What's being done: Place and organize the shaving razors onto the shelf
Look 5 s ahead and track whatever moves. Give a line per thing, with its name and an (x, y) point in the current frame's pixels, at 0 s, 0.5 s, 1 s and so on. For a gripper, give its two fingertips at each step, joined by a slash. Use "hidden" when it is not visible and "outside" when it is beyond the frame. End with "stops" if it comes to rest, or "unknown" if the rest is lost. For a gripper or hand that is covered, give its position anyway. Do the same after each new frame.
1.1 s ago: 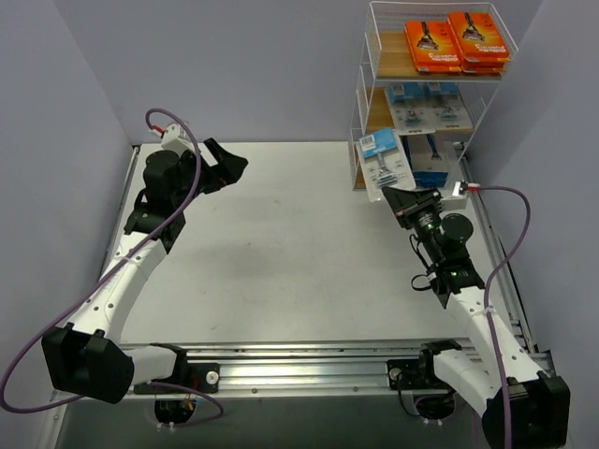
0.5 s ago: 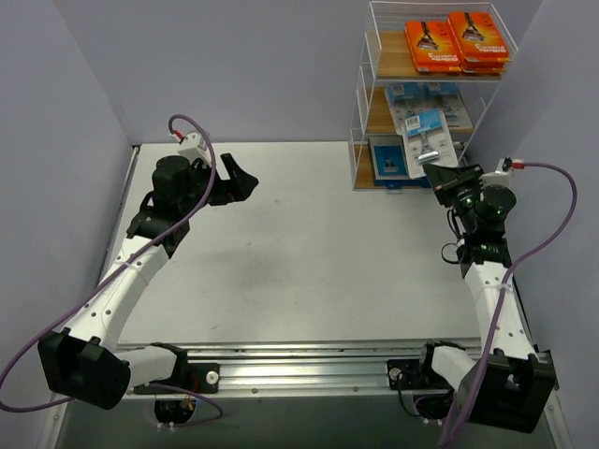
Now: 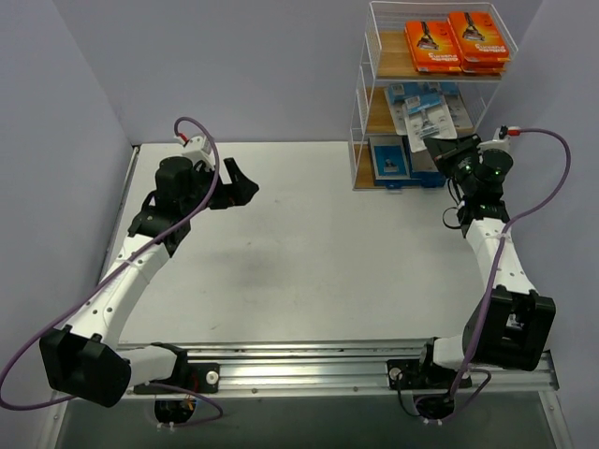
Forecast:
blue and white razor pack: (429, 122) (434, 102) (435, 97) (441, 94) (448, 93) (452, 92) (452, 92) (449, 98) stops
robot's right gripper: (427, 139)/(427, 141) (432, 119)/(432, 120) (433, 114)/(433, 115) (440, 107)/(441, 108) (445, 110)/(446, 112) (451, 110)/(451, 111) (455, 107)/(457, 113) (460, 109)/(463, 118) (466, 113)/(470, 125) (476, 113)/(481, 131) (467, 124)/(480, 145)

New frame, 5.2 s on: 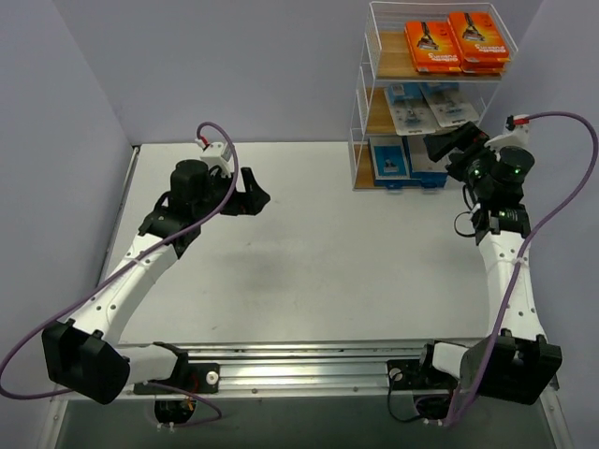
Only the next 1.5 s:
robot's left gripper: (241, 193)/(268, 195) (208, 212)/(239, 215) (193, 221)/(226, 222) (191, 222)/(225, 223)
robot's right gripper: (428, 137)/(453, 154) (404, 184)/(439, 194) (410, 197)/(446, 211) (412, 202)/(448, 216)

